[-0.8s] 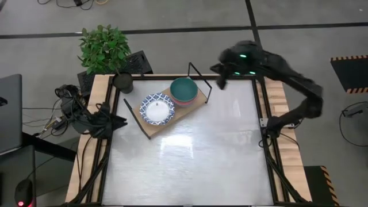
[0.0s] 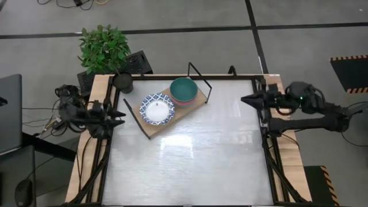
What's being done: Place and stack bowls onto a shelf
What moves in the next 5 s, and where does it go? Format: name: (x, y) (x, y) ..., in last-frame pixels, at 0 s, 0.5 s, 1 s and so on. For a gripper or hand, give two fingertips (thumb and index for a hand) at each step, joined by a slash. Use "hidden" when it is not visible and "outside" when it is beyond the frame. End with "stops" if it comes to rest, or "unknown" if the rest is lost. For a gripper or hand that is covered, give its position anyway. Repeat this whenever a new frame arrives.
human hand: outside outside outside outside outside outside (224, 195)/(225, 206) (224, 196)/(225, 206) outside outside (14, 190)/(30, 185)
robot's left gripper: (127, 115)/(126, 121) (128, 118)/(127, 124) (138, 131)/(137, 136) (138, 137)/(136, 143) stops
robot's right gripper: (239, 99)/(239, 98) (238, 111)/(238, 110) (233, 117)/(233, 116) (230, 122)/(230, 121) stops

